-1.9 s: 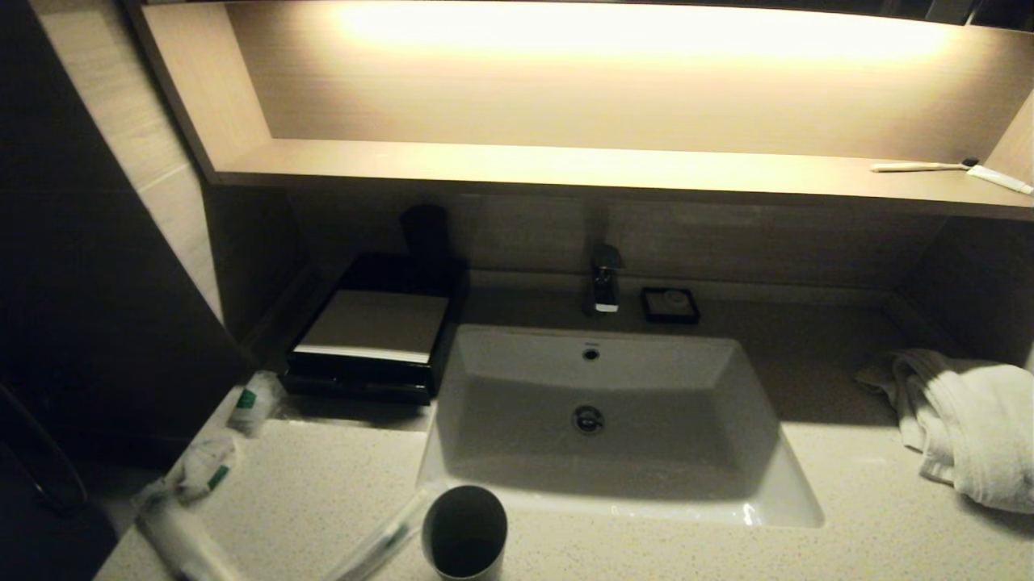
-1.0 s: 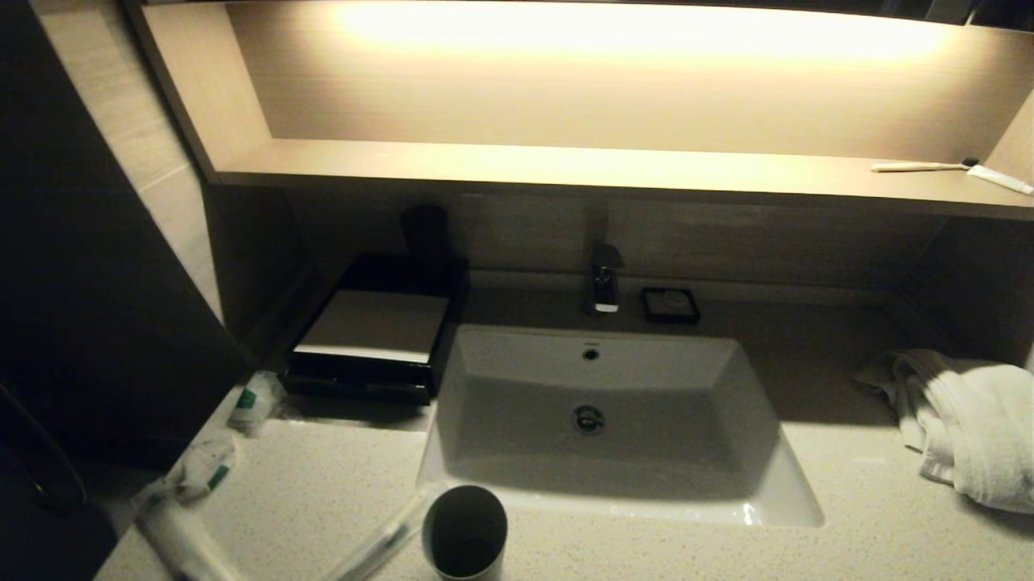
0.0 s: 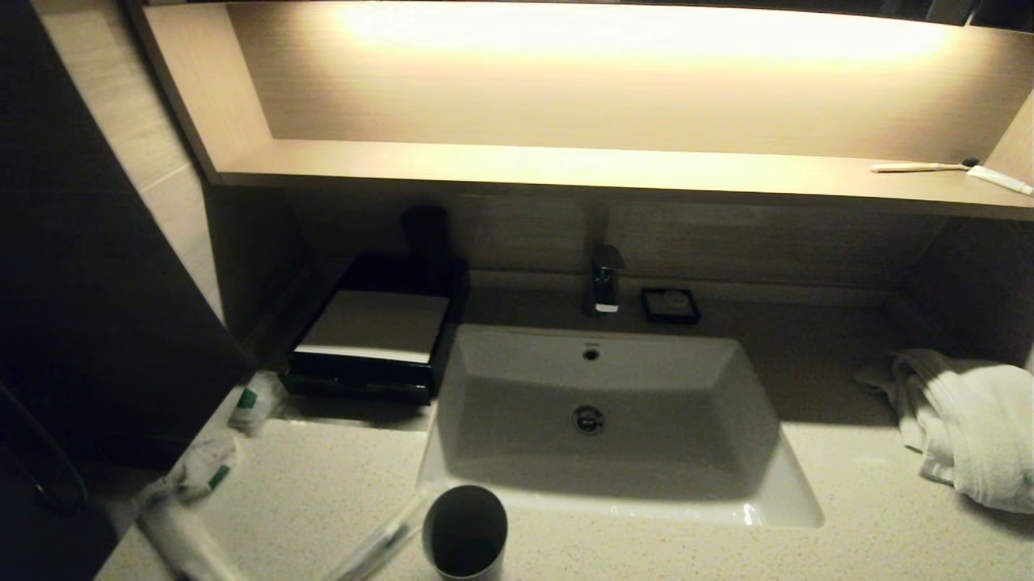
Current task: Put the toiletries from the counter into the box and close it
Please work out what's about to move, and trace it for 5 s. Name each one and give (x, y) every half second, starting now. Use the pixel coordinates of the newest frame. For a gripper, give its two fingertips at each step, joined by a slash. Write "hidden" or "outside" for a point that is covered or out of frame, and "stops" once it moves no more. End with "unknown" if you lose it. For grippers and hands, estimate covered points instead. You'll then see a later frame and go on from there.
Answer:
robot's left gripper: outside outside outside (175, 434)/(177, 435) (283, 461)/(285, 462) (334, 476)/(336, 477) (381, 486)/(383, 487) (407, 489)/(410, 490) (412, 477)/(438, 486) (385, 469)/(455, 495) (374, 474)/(459, 507)

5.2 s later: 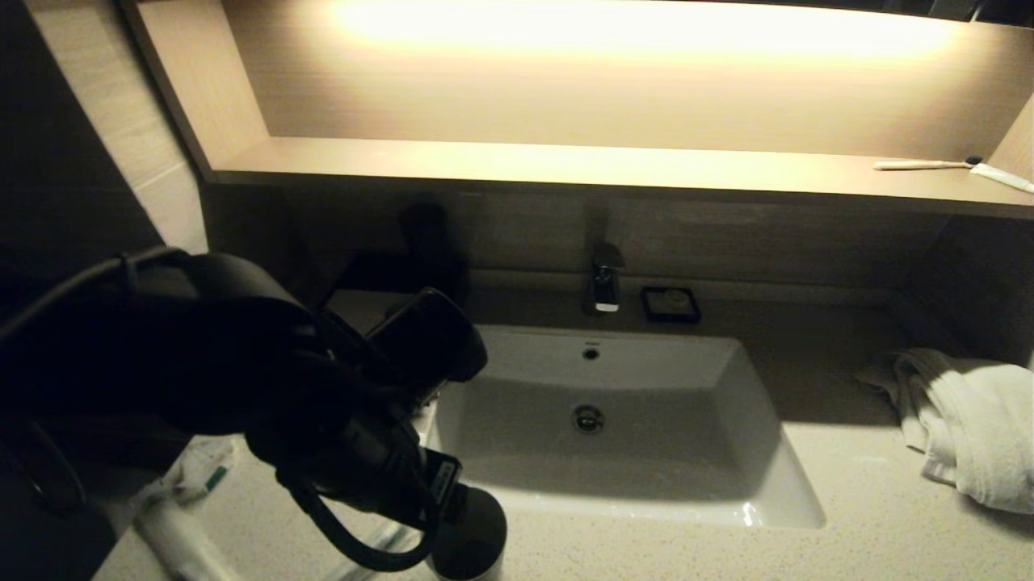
pale plastic cup: (465, 539) (465, 539) (465, 539) (458, 539) (436, 538) (401, 515) (366, 463) (336, 382) (342, 357) (350, 332) (359, 308)
robot's left gripper: (371, 479)/(460, 514) (369, 492)/(460, 531) (368, 498)/(459, 538) (375, 514)/(442, 546) (400, 524)/(403, 525) (365, 497)/(368, 498) (319, 445)/(322, 446) (290, 373)/(294, 374) (307, 346)/(310, 346) (295, 327)/(298, 327) (325, 298)/(327, 299)

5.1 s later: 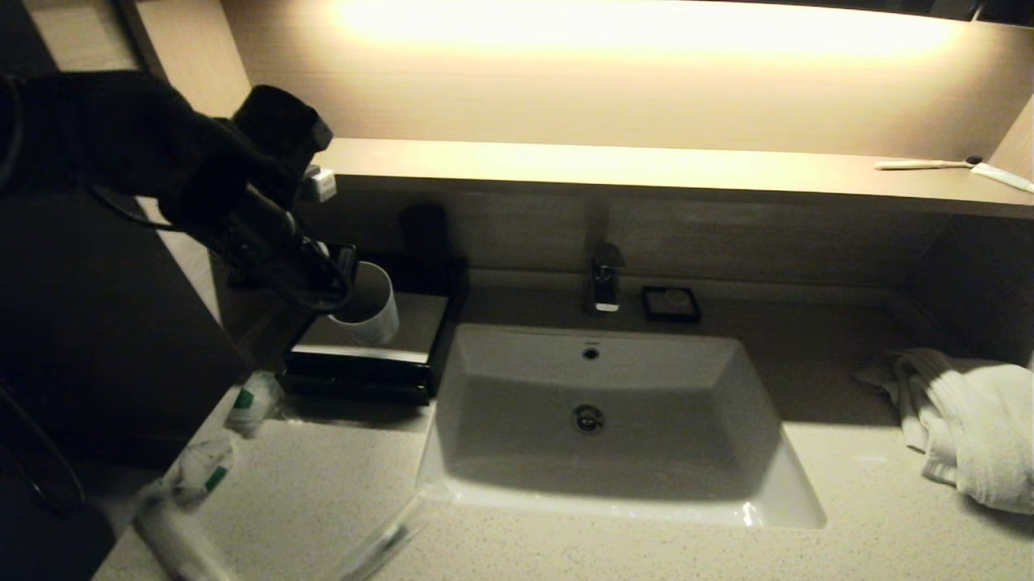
pale plastic cup: (360, 305) (360, 293) (355, 282) (335, 298) (312, 372) (316, 430) (326, 431) (328, 421) stops
robot's left gripper: (327, 296)/(329, 296) (343, 283)/(346, 283) (326, 283)/(328, 283) (302, 276)/(305, 276) (267, 370)/(269, 370) (280, 430)/(283, 430) (290, 426)/(293, 425) (289, 415)/(300, 415) (262, 398)/(319, 394) (218, 375)/(301, 371) (214, 428)/(259, 431)

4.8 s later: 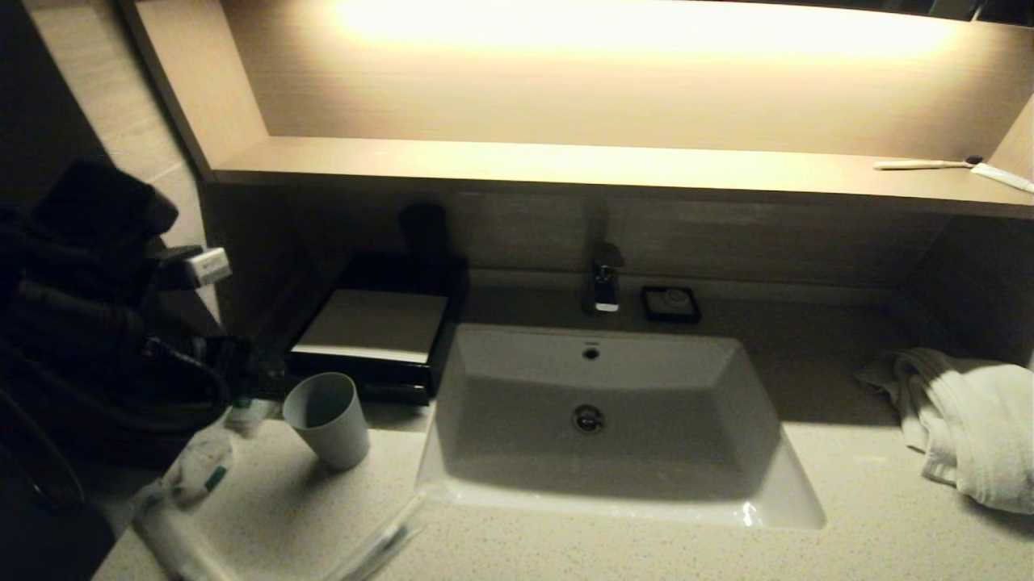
robot's left gripper: (213, 397)/(278, 396) (234, 478)/(236, 479) (243, 514)/(246, 515) (257, 522)/(260, 523) (273, 524)/(275, 525) (291, 510)/(293, 511) (296, 493)/(315, 499) (285, 484)/(335, 501) (291, 461)/(352, 482) (298, 447)/(362, 468) (303, 434)/(367, 455)

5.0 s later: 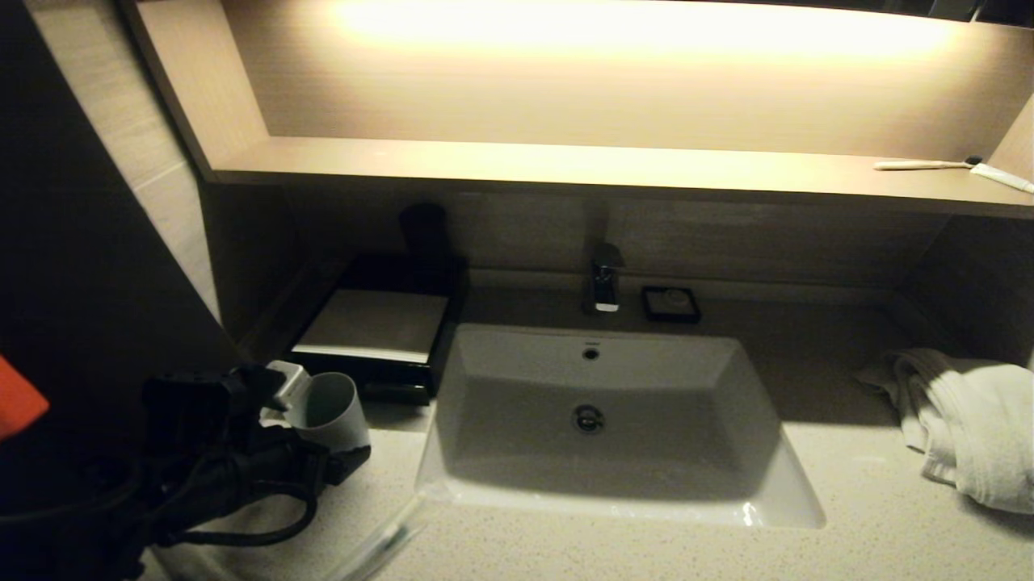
pale plastic cup: (328, 420) (328, 419) (333, 413) (333, 412) (332, 411) (326, 410) (311, 400) (298, 367) (299, 327) (311, 301) (325, 295)
robot's left gripper: (303, 434)/(367, 455) (308, 426)/(372, 447) (313, 425)/(376, 445) (315, 423)/(377, 442) (318, 424)/(373, 441) (326, 426)/(364, 439) (312, 422)/(351, 432) (297, 387)/(339, 397) (296, 337)/(338, 346) (311, 319)/(351, 326) (323, 311)/(361, 318)

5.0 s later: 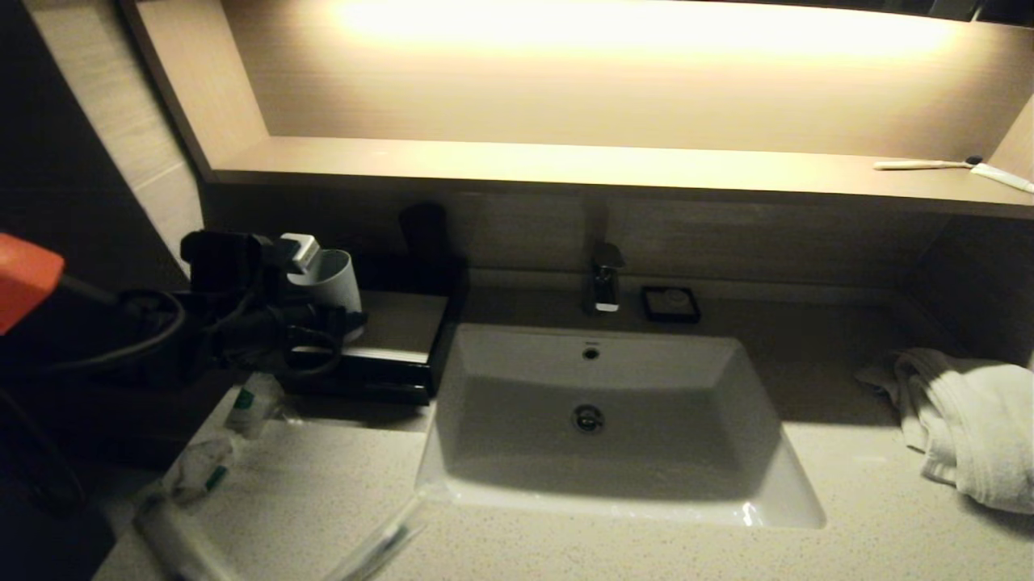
pale plastic cup: (325, 295) (332, 282) (339, 268) (347, 265) (354, 256) (361, 249) (366, 246) (370, 245) stops
robot's left gripper: (323, 311)/(361, 318) (329, 299)/(366, 305) (336, 285)/(372, 291) (345, 278)/(380, 284) (348, 268)/(383, 272) (353, 261)/(388, 265) (357, 256)/(391, 260) (359, 251)/(393, 254) (363, 254)/(396, 258) stops

